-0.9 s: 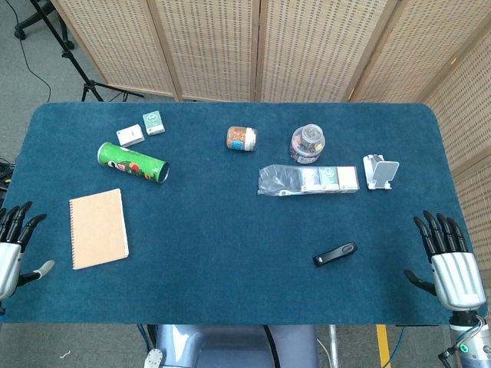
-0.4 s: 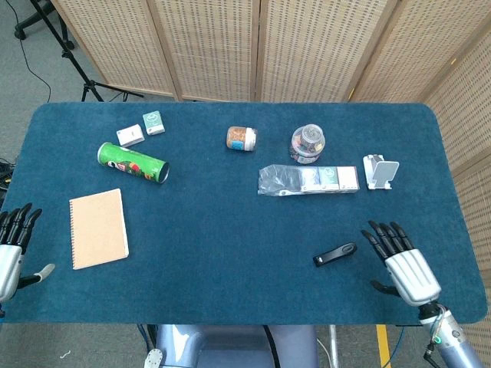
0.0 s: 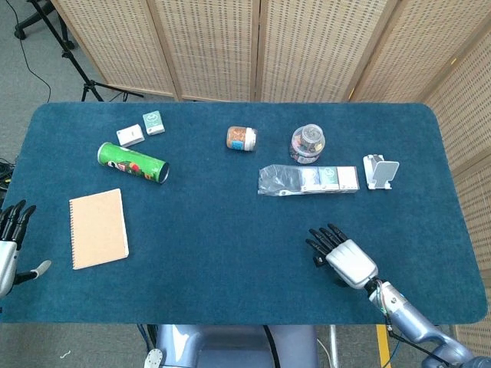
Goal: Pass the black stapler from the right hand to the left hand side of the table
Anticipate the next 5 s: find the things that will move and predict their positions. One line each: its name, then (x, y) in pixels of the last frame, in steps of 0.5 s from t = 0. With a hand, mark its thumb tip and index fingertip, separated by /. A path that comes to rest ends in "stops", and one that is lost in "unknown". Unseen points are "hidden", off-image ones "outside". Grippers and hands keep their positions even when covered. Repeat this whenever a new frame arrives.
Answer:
black stapler: (335, 255) (335, 251) (305, 244) (241, 237) (218, 238) stops
left robot hand: (50, 261)/(35, 206) (48, 261)/(32, 205) (50, 262)/(35, 206) (47, 261)/(31, 205) (44, 261)/(28, 204) (50, 263)/(37, 206) (64, 265)/(57, 209) (123, 261)/(137, 205) (186, 264)/(201, 212) (210, 259)/(221, 210) (220, 250)/(227, 219)
right robot hand: (320, 265)/(307, 241) (320, 259)/(313, 249) (292, 255)/(284, 246) (225, 250)/(215, 242) (203, 250)/(192, 240) (213, 247)/(198, 221) (263, 215)/(249, 181) (383, 234)/(368, 185) (408, 255)/(417, 203) (411, 257)/(424, 204) (412, 258)/(425, 205)

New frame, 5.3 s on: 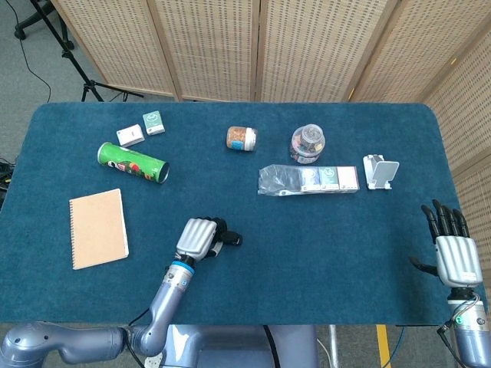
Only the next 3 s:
black stapler: (219, 238) (214, 228) (122, 214) (85, 227) (91, 232) stops
left robot hand: (221, 243)/(226, 228) (216, 235)/(220, 219) (123, 221)/(126, 206) (86, 233)/(87, 219) (93, 237)/(95, 224) (94, 244)/(93, 208) (82, 245)/(74, 195)
right robot hand: (410, 259)/(423, 206) (410, 259)/(423, 206) (406, 261)/(416, 209) stops

